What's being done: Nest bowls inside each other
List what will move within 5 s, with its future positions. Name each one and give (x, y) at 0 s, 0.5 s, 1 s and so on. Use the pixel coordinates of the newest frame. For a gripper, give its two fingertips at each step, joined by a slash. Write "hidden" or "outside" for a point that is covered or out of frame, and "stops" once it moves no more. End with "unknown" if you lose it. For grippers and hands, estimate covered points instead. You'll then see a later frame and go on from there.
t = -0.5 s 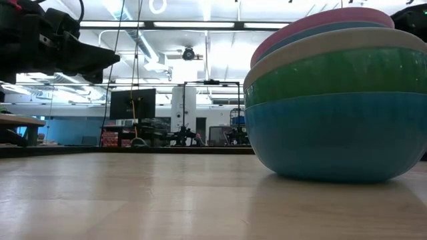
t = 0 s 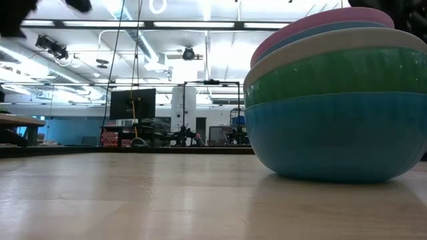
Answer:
robot's left gripper: outside outside outside outside outside outside outside outside outside outside (46, 17)/(25, 8)
robot's right gripper: outside outside outside outside outside outside outside outside outside (383, 9)/(382, 10) (372, 33)/(372, 33)

